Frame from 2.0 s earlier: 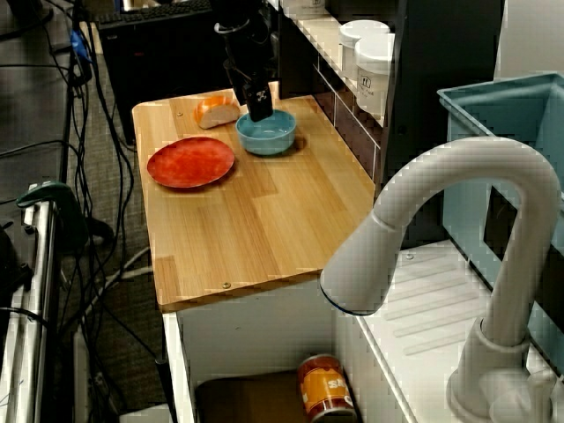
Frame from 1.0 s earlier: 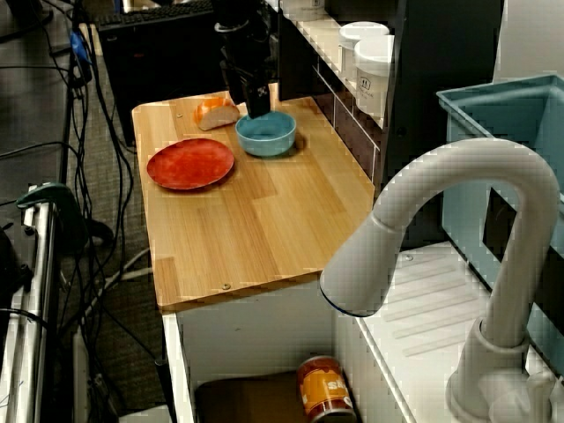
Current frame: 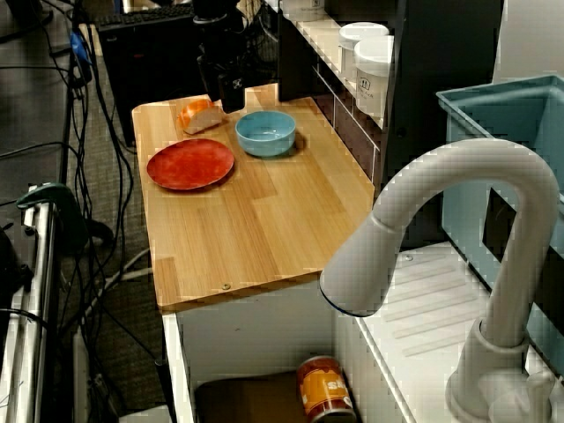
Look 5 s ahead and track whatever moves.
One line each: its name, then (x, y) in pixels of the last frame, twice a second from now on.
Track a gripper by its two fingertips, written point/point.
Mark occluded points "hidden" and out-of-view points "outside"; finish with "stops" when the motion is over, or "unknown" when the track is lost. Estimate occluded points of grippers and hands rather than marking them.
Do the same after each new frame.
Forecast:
salmon sushi toy: (201, 115) (201, 115) (201, 115) (201, 115) (201, 116) (202, 116) (201, 107) (204, 101) (205, 115) (204, 132) (197, 143)
black robot gripper: (234, 109)/(215, 99) (220, 101)/(203, 91) (204, 103)/(189, 92) (203, 111)/(190, 98) (204, 116)/(194, 104) (207, 123)/(198, 112) (205, 115)/(199, 105) (206, 109)/(202, 98) (206, 123)/(202, 111) (205, 141)/(202, 128) (199, 152)/(196, 137)

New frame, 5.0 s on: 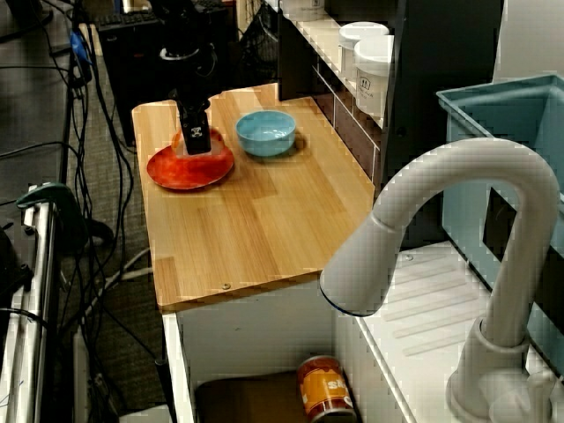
salmon sushi toy: (197, 143) (191, 154) stops
light blue bowl: (266, 132) (266, 132) (266, 132) (266, 132) (266, 132) (267, 133) (267, 133) (274, 135) (263, 146) (249, 167) (235, 187)
black robot gripper: (199, 152)/(196, 137) (193, 160)/(191, 144) (211, 154)/(206, 130) (239, 148)/(236, 123) (268, 143)/(266, 115) (268, 152)/(269, 124) (269, 160)/(272, 132) (272, 176)/(277, 146) (258, 188)/(265, 157) (243, 210)/(252, 178) (227, 233)/(238, 198)

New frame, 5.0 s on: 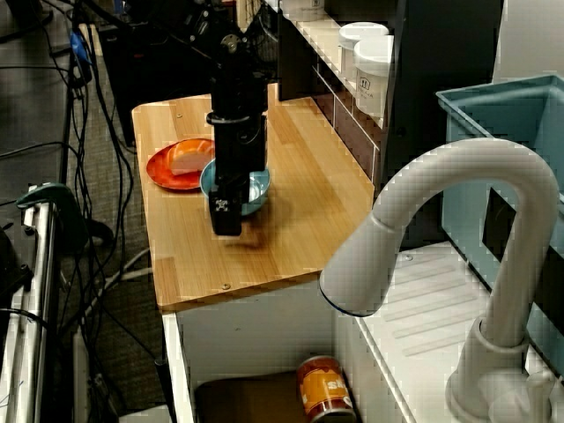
light blue bowl: (235, 187) (228, 213) (220, 223) stops
black robot gripper: (227, 233)/(238, 198) (211, 262)/(229, 226) (199, 267)/(222, 230) (214, 206)/(230, 185) (216, 157)/(222, 135) (205, 128)/(201, 106) (192, 136)/(186, 113) (186, 139)/(182, 116) (188, 146)/(183, 123) (193, 153)/(187, 132) (195, 167)/(189, 150)

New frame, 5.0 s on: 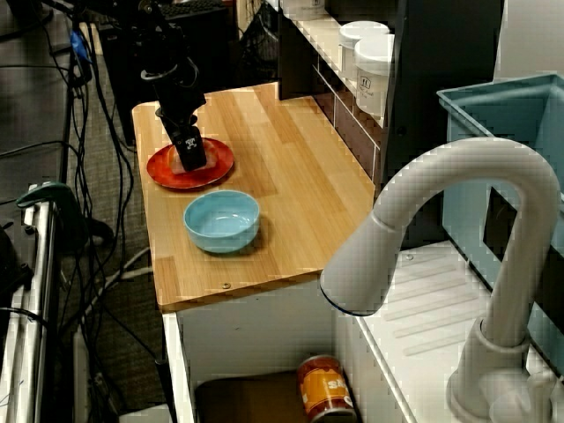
salmon sushi toy: (192, 157) (199, 137) (215, 112) (226, 116) (231, 120) (232, 127) stops
black robot gripper: (195, 167)/(189, 150) (203, 147)/(197, 132) (219, 123)/(211, 109) (230, 127)/(222, 114) (235, 128)/(226, 115) (233, 129)/(220, 113) (228, 121)/(217, 101) (224, 145)/(215, 121) (208, 173)/(201, 146) (207, 198)/(198, 171) (217, 214)/(204, 188)

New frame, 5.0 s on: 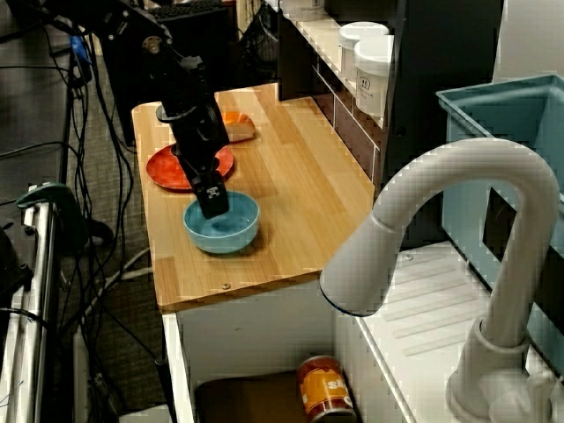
light blue bowl: (222, 222) (224, 213) (227, 199) (254, 146) (278, 143) (277, 155) (276, 162) stops
black robot gripper: (217, 214)/(204, 188) (222, 208)/(212, 190) (221, 189)/(217, 180) (245, 140)/(240, 133) (269, 138)/(262, 130) (270, 140)/(257, 132) (270, 137)/(252, 128) (263, 130)/(243, 118) (241, 126)/(228, 112) (226, 122)/(217, 106) (229, 127)/(219, 112)

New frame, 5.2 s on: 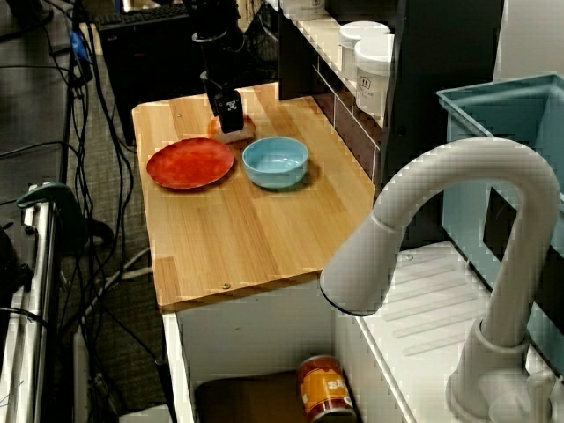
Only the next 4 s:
salmon sushi toy: (232, 127) (232, 124) (234, 111) (236, 102) (214, 104) (198, 132) (207, 175) (211, 195) (221, 199)
black robot gripper: (233, 130)/(221, 115) (234, 130)/(225, 117) (237, 116)/(230, 107) (235, 107)/(235, 96) (209, 110)/(216, 98) (188, 140)/(203, 125) (196, 185)/(211, 167) (200, 205)/(215, 186) (206, 203)/(222, 181)

